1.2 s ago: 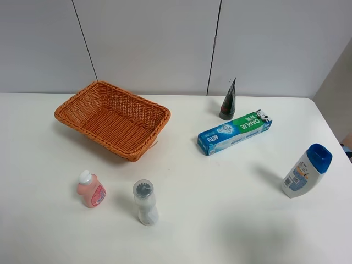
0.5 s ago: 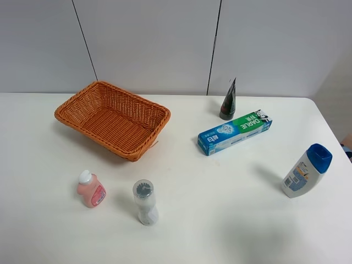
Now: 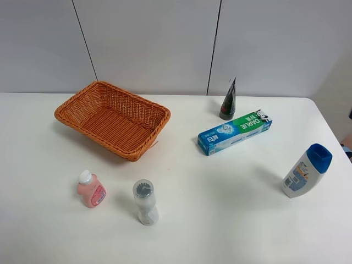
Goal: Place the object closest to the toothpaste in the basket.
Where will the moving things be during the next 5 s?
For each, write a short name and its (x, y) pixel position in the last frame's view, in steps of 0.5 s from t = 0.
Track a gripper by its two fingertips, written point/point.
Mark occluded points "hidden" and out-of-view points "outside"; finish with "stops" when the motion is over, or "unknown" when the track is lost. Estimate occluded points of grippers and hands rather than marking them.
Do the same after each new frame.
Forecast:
black cosmetic tube: (229, 103) (229, 103) (229, 103) (229, 103) (229, 103) (196, 78) (164, 53) (135, 88) (110, 126) (100, 130) (100, 130)
black robot gripper: outside (235, 73)/(246, 73) (229, 79)/(244, 82) (220, 87)/(242, 93) (212, 95)/(240, 103) (184, 73)/(205, 77) (156, 51)/(170, 51) (126, 75)/(134, 73) (115, 57)/(127, 56) outside outside

